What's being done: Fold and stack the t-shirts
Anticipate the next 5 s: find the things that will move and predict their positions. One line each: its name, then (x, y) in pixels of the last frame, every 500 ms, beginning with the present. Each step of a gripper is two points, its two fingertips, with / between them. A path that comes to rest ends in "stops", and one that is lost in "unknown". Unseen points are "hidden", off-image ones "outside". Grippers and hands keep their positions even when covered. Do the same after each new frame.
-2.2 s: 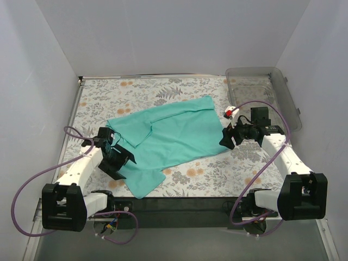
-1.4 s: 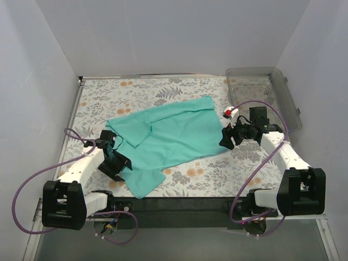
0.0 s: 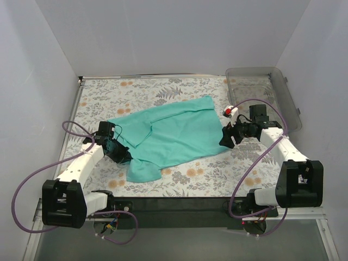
robot's left gripper: (131, 160)/(133, 158) (130, 155)/(138, 145) (125, 179)/(134, 167) (130, 191)/(141, 181) (132, 196)/(141, 190) (134, 196)/(142, 191) (137, 191)/(140, 189) (144, 182)/(146, 180) (146, 179)/(148, 177) (145, 178)/(148, 177) (144, 171)/(146, 169)
robot's right gripper: (220, 143)/(225, 135) (219, 144)/(225, 136) (220, 142)/(225, 134) (219, 143)/(225, 135) (219, 143)/(225, 135) (219, 143)/(225, 135) (219, 143)/(225, 135) (227, 148)/(232, 139) (231, 155)/(236, 146) (228, 150)/(230, 147) (227, 141)/(227, 140)

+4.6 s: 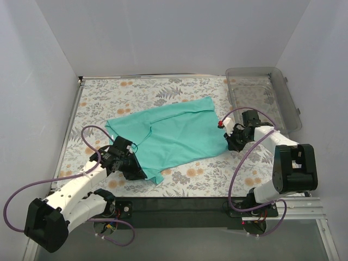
teal t-shirt: (168, 138) (167, 136) (167, 134) (166, 132) stops
robot's left gripper: (145, 178)/(147, 176) (144, 167)/(146, 165) (138, 155)/(140, 153) (129, 147)/(130, 145) (128, 145)/(130, 143) (129, 146)/(131, 145) (129, 147)/(131, 146) (129, 147)/(130, 145) (128, 147)/(130, 145) stops
robot's right gripper: (229, 149)/(229, 148) (226, 138)/(226, 137) (223, 138)/(223, 138) (219, 128)/(223, 124) (222, 138)/(224, 131) (219, 142)/(219, 134) (218, 139)/(218, 136) (219, 141)/(219, 135) (218, 141)/(218, 136) (218, 141)/(218, 138) (220, 131)/(221, 130)

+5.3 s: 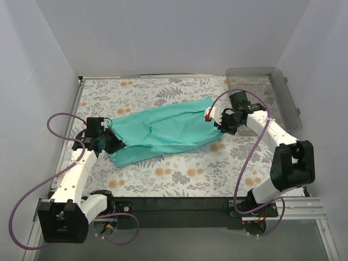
robot's left gripper: (124, 146)/(125, 144) (124, 134)/(126, 133) (128, 127)/(129, 126) (125, 126)/(127, 125) (124, 127)/(126, 126) (124, 128)/(126, 128) (125, 128)/(126, 127) stops
robot's right gripper: (222, 132)/(222, 131) (221, 131)/(221, 130) (221, 125)/(221, 124) (224, 123)/(224, 122) (221, 121)/(222, 120) (218, 117)/(219, 117) stops

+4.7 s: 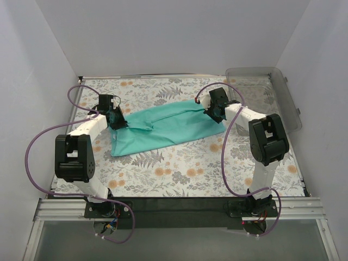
teal t-shirt: (167, 127) (167, 127) (167, 127) (167, 127) (167, 127) (166, 126) (166, 126) (165, 125) (164, 124) (163, 123) (162, 119)
robot's left gripper: (125, 126)/(127, 125) (121, 124)/(129, 121) (118, 112)/(128, 109) (135, 131)/(142, 127) (147, 130)/(152, 126) (147, 129)/(152, 125) (125, 131)/(137, 121) (123, 158)/(131, 143) (120, 162)/(125, 150) (111, 148)/(112, 146) (107, 128)/(117, 119)
robot's right gripper: (218, 118)/(218, 117) (217, 116)/(220, 113) (215, 107)/(219, 103) (198, 124)/(198, 123) (202, 128)/(203, 128) (204, 127)/(204, 126) (205, 127)/(206, 126) (208, 125)/(208, 124) (209, 124)/(209, 124) (209, 125)/(209, 124) (205, 136)/(206, 133)

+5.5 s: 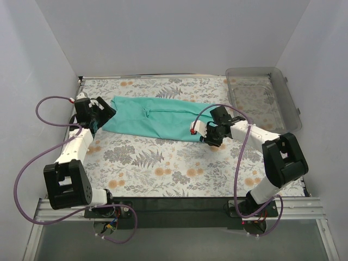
teal t-shirt: (162, 119) (162, 119) (164, 123) (166, 129) stops
robot's left gripper: (103, 121)/(114, 111) (104, 129)/(115, 119) (109, 137)/(120, 127) (113, 136)/(123, 126) (112, 135)/(122, 125) (112, 132)/(121, 123) (115, 128)/(117, 126) (114, 128)/(116, 126) (114, 126)/(119, 122) (101, 111)/(114, 102) (105, 128)/(116, 117)
robot's right gripper: (209, 145)/(210, 140) (209, 141)/(209, 139) (207, 154)/(207, 153) (211, 142)/(214, 135) (209, 145)/(212, 140) (209, 149)/(212, 144) (210, 148)/(211, 147) (215, 147)/(216, 147) (214, 148)/(217, 144) (208, 141)/(210, 134) (202, 162)/(202, 154)

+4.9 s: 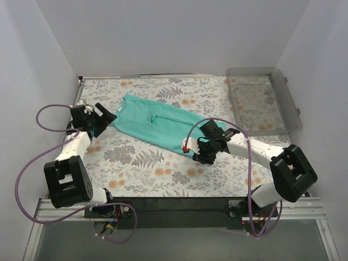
teal t-shirt: (167, 128) (167, 128) (162, 136) (161, 138) (161, 138) (160, 135) (159, 133) (159, 133) (159, 133) (178, 137) (179, 139)
robot's left gripper: (105, 128)/(116, 116) (106, 130)/(116, 119) (105, 134)/(115, 122) (108, 133)/(117, 122) (110, 123)/(117, 115) (113, 112)/(116, 109) (116, 104)/(123, 98) (112, 110)/(119, 104) (109, 110)/(117, 104) (124, 123)/(130, 117) (145, 124)/(153, 126)
robot's right gripper: (202, 163)/(202, 155) (202, 159)/(202, 156) (185, 175)/(185, 174) (180, 157)/(178, 145) (176, 110)/(180, 103) (175, 113)/(180, 108) (175, 114)/(181, 111) (175, 117)/(179, 116) (177, 122)/(177, 122) (195, 127)/(196, 127) (194, 131)/(204, 124)

